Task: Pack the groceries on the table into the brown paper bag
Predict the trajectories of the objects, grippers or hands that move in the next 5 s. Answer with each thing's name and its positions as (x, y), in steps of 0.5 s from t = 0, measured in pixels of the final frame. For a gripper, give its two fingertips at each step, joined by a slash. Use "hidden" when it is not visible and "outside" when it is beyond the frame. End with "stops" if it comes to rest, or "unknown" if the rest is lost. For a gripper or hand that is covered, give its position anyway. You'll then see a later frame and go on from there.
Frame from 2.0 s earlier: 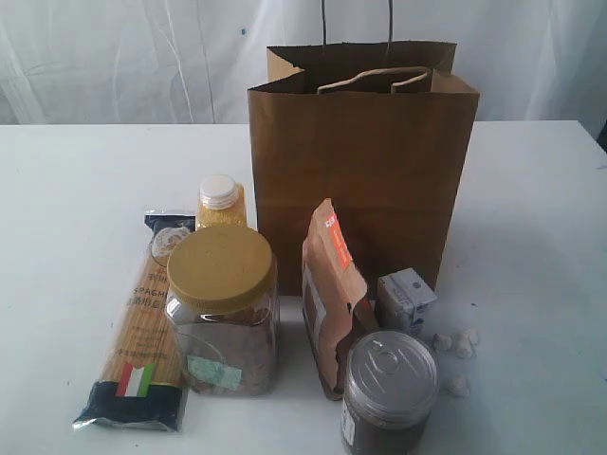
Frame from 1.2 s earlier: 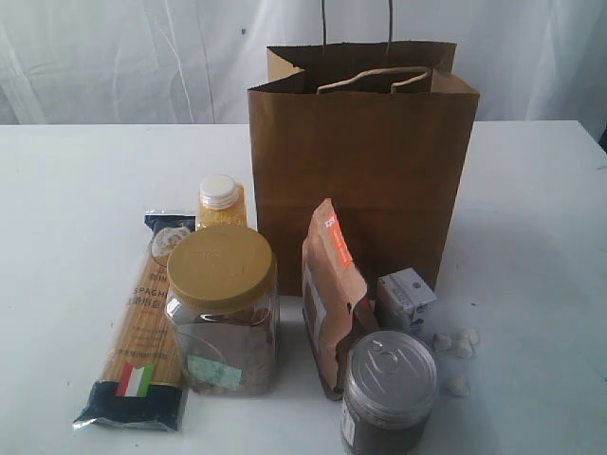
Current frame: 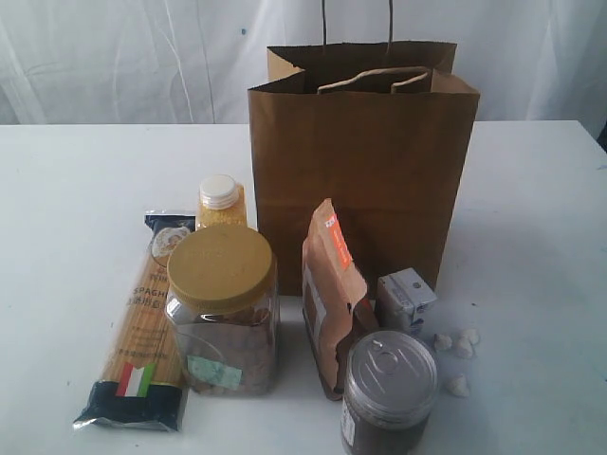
dark can with silver lid: (389, 398) (389, 398) (389, 398) (389, 398) (389, 398) (389, 398) (393, 401) (423, 361) (479, 210) (531, 112) hidden
robot's right gripper: outside outside outside (530, 341)/(531, 341) (464, 381)/(468, 378) (368, 408)/(436, 343) (357, 417)/(417, 367) (370, 400)/(433, 349) (431, 278)/(507, 217) outside outside

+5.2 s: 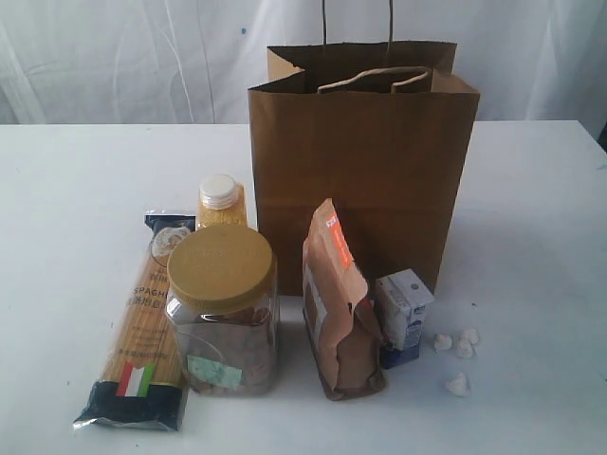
dark can with silver lid: hidden hidden (384, 34) (387, 53) (398, 63) (401, 70) (406, 82) hidden hidden hidden hidden
robot's right gripper: outside outside outside (345, 29)/outside (361, 58)/(429, 26) (368, 70)/(435, 37) (379, 88)/(446, 56) (378, 87)/(449, 52) (383, 40)/(460, 4) outside outside

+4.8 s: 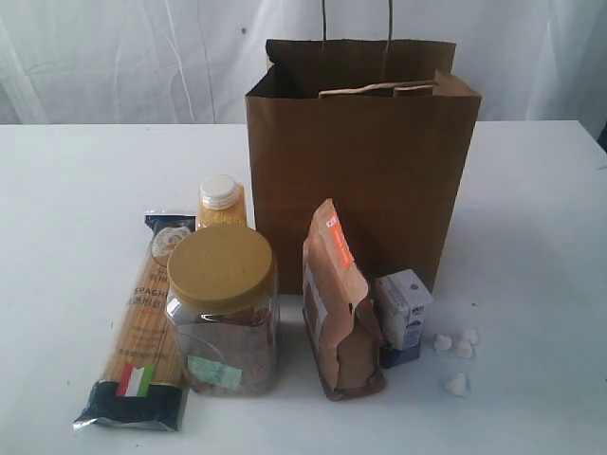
robot's right gripper: outside outside outside (556, 325)/(556, 325) (546, 343)/(546, 343) (543, 316)/(543, 316) (542, 329)/(542, 329) (501, 355)/(502, 355) (408, 285)/(421, 283) (365, 290)/(427, 270) (295, 283)/(353, 262)

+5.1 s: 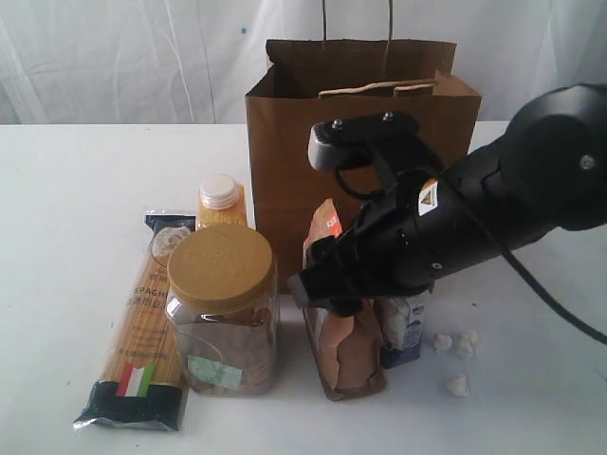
brown pouch with orange label: (340, 305) (340, 305) (338, 301) (383, 301) (456, 270) (463, 142) (417, 93) (371, 44) (344, 45) (341, 102) hidden
robot's right gripper: (302, 297)/(358, 273) (311, 358)/(371, 326) (323, 346)/(365, 330) (372, 347)/(412, 330) (462, 344)/(504, 318) (448, 181)/(490, 179) outside (308, 25)/(347, 9) (342, 36)/(378, 21) (344, 55)/(389, 37) outside

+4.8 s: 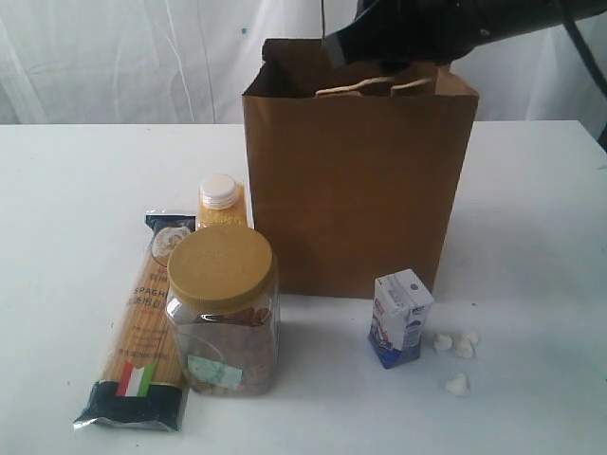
robot's right gripper: (348, 44)/(394, 25) outside outside outside outside outside outside outside stops

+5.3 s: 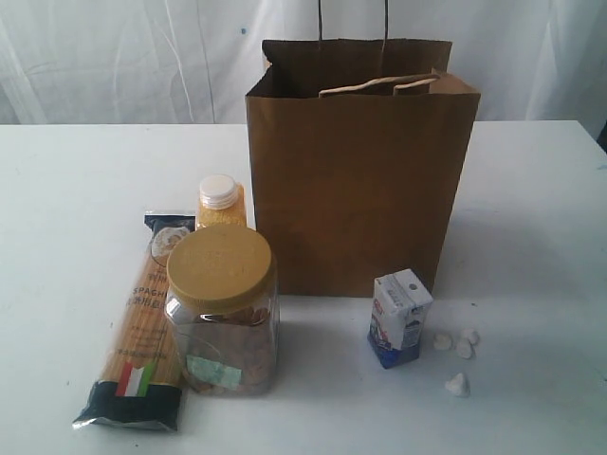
clear jar with gold lid: (223, 311) (223, 311) (249, 315) (278, 320) (278, 320) (278, 320) (278, 320) (279, 318) (281, 316) stops
robot's left gripper: outside (176, 213)/(178, 216) (229, 357)/(229, 361) (217, 340)/(218, 344) (188, 314)/(212, 400) (219, 312)/(238, 402) (234, 310)/(252, 396) (238, 312)/(258, 394) (245, 310)/(269, 383) (255, 275)/(277, 358) (258, 269)/(280, 352)

